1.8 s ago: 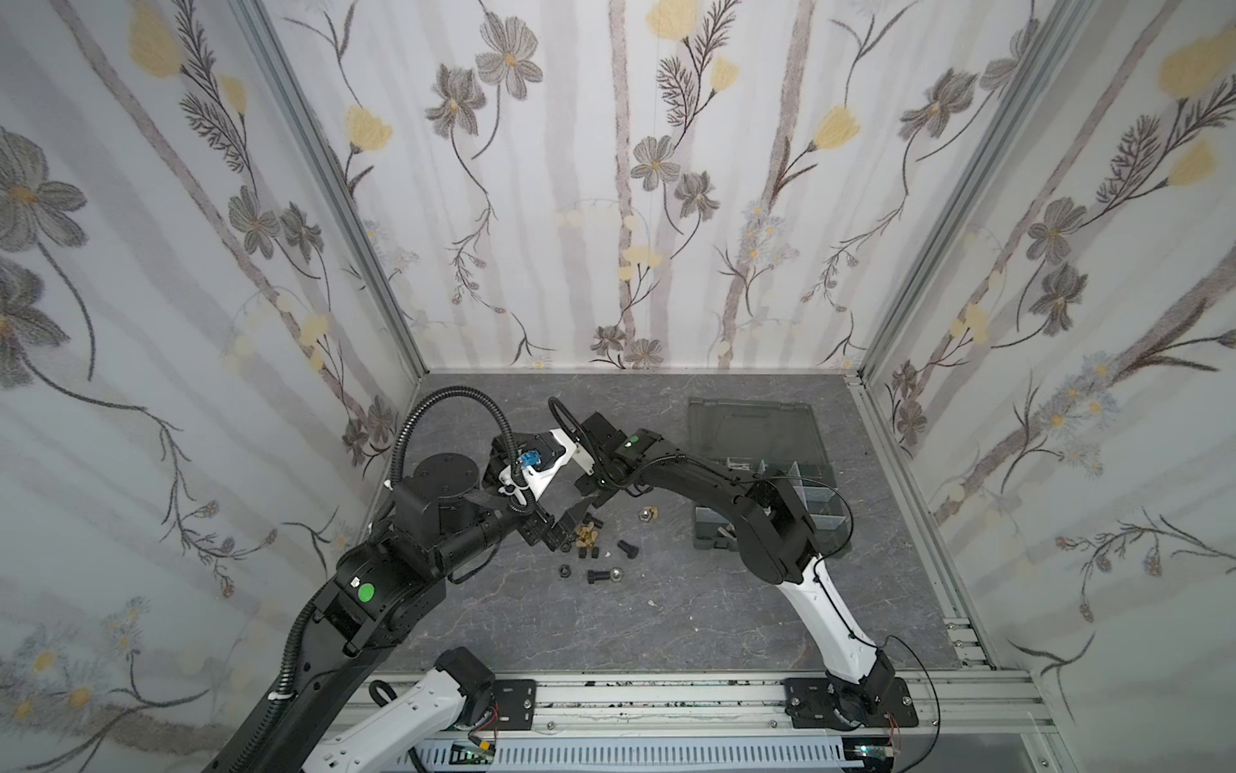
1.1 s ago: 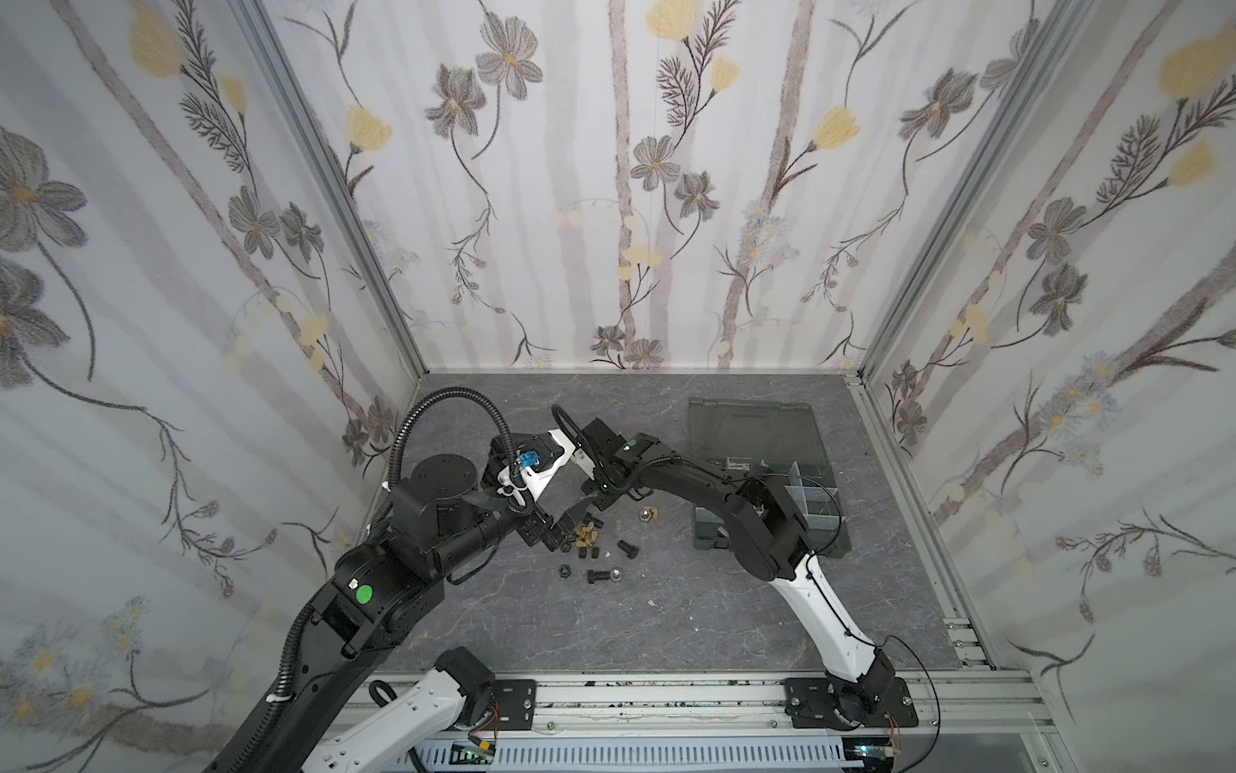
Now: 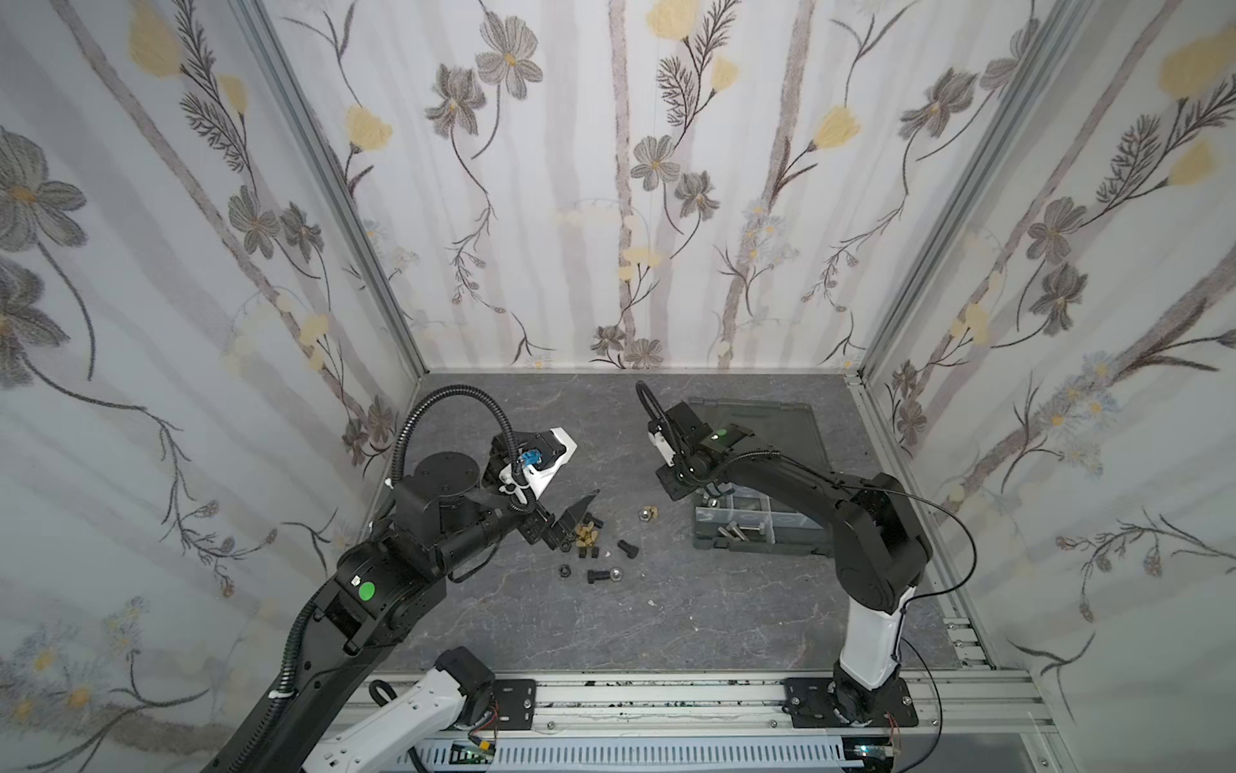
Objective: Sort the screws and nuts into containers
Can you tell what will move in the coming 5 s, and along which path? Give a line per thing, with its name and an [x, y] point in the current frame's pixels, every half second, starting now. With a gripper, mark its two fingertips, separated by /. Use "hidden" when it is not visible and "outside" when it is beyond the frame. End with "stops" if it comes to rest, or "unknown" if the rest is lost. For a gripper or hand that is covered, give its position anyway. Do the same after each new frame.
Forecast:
right gripper: [672, 489]/[678, 495] [706, 500]/[713, 506] [687, 498]/[696, 505] [663, 500]/[673, 507] [643, 511]/[653, 519] [641, 514]/[648, 520] [641, 512]/[647, 518] [664, 495]/[670, 501] [698, 495]/[704, 501] [703, 491]/[711, 498] [688, 492]/[698, 500]

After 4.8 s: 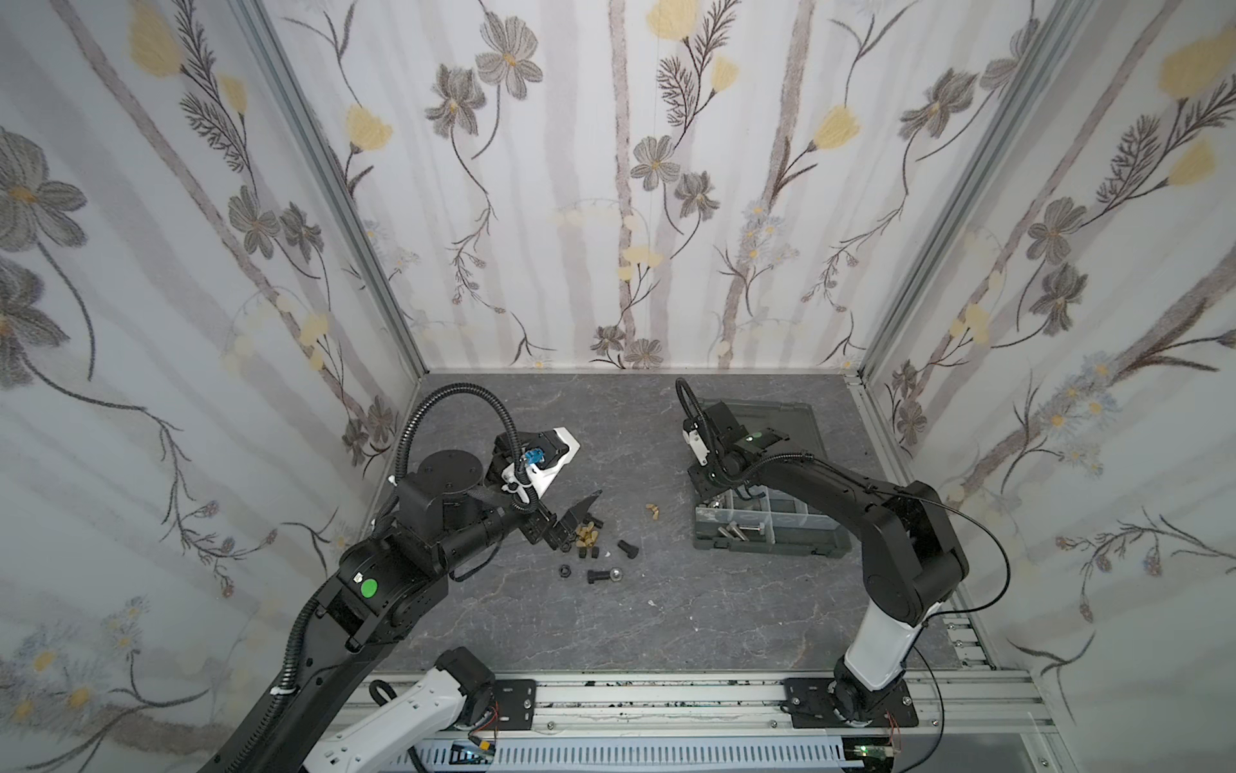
brass wing nut: [653, 510] [653, 510] hidden hidden hidden hidden hidden hidden [751, 504] hidden hidden
right gripper: [701, 487]/[711, 495] [669, 499]/[679, 507] [649, 506]/[659, 514] [650, 507]/[658, 514] [657, 502]/[662, 508] [671, 488]/[677, 494] [728, 490]/[734, 494] [743, 497]/[752, 502] [731, 492]/[741, 499] [663, 514]/[675, 522] [620, 543]/[631, 553]

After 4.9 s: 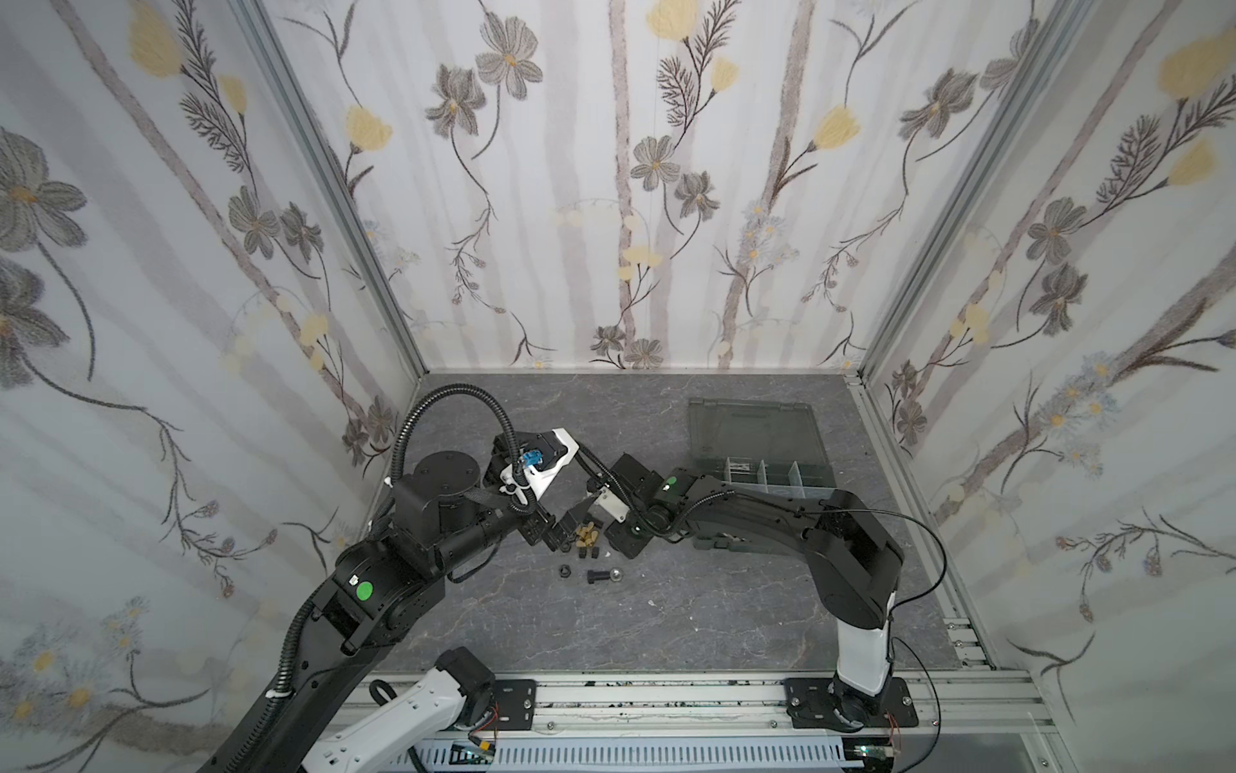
left gripper: [597, 495]/[583, 522] [595, 495]/[582, 522] [594, 495]/[580, 522] [597, 493]/[583, 520] [606, 473]/[587, 507] [617, 460]/[591, 499] stops
right gripper: [620, 543]/[631, 553] [621, 545]/[631, 553] [623, 546]/[630, 553] [631, 541]/[637, 547] [717, 508]/[724, 512] [778, 506]/[786, 510] [800, 524]/[807, 528] [794, 526]/[805, 531] [788, 504]/[800, 510] [689, 538]/[700, 545] [626, 568]/[637, 576]

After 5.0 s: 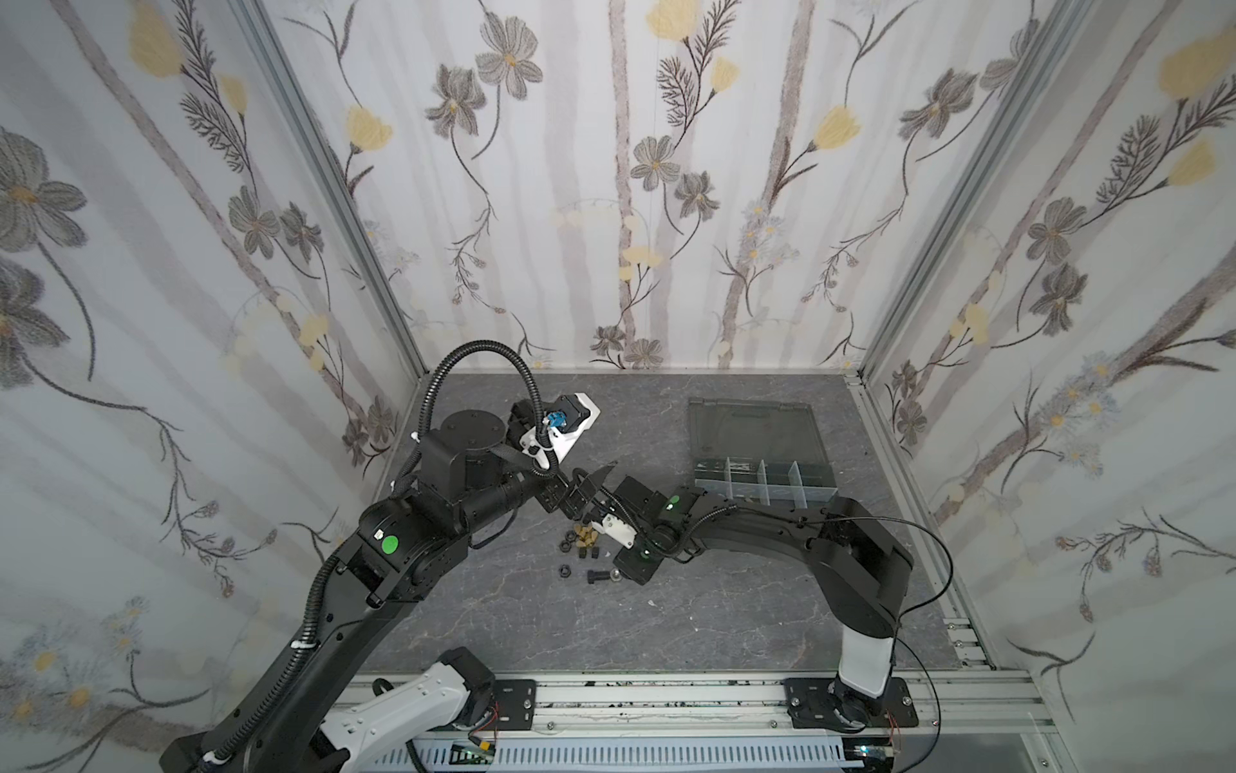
right gripper: [626, 568]/[637, 576] [616, 572]/[628, 580] [612, 572]/[624, 580] [612, 570]/[621, 578] [613, 572]/[618, 578] [625, 560]/[630, 566] [670, 512]/[676, 518] [689, 504]/[697, 509] [709, 495]/[718, 501] [677, 500]/[688, 507] [621, 543]/[632, 551]

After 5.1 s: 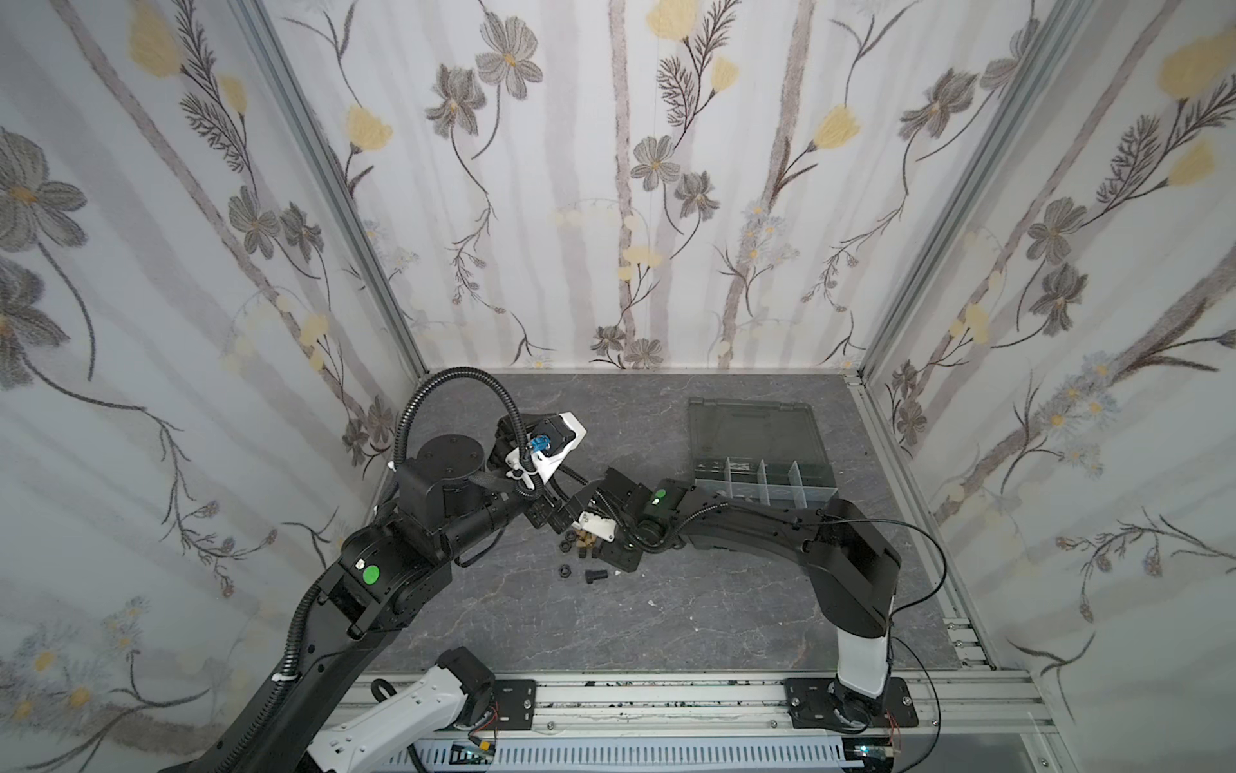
black bolt: [597, 576] hidden hidden hidden hidden hidden hidden [786, 535] [786, 535] hidden hidden
right gripper: [606, 557]/[618, 564] [594, 571]/[605, 579] [630, 556]/[641, 563] [679, 535]/[688, 540] [728, 513]/[736, 517] [796, 524]/[803, 528] [790, 530]/[800, 535] [760, 507]/[772, 513] [640, 489]/[652, 497] [595, 506]/[607, 515] [587, 514]/[599, 522]

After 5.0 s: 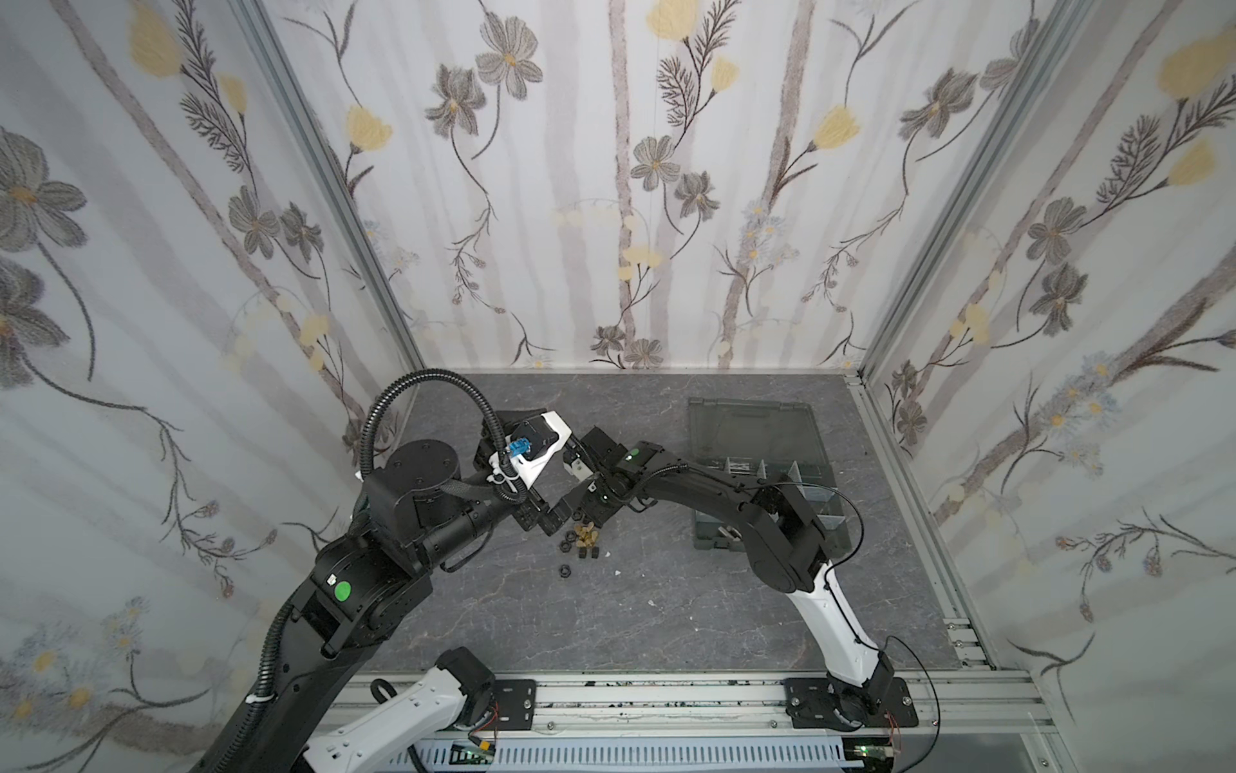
right gripper: [587, 514]/[599, 522] [583, 514]/[595, 522] [585, 516]/[597, 524] [589, 518]/[595, 524] [622, 512]/[628, 518] [677, 502]/[682, 508] [767, 515]/[775, 519] [791, 528]/[800, 532] [788, 527]/[800, 533] [765, 513]/[777, 520] [651, 501]/[663, 508]

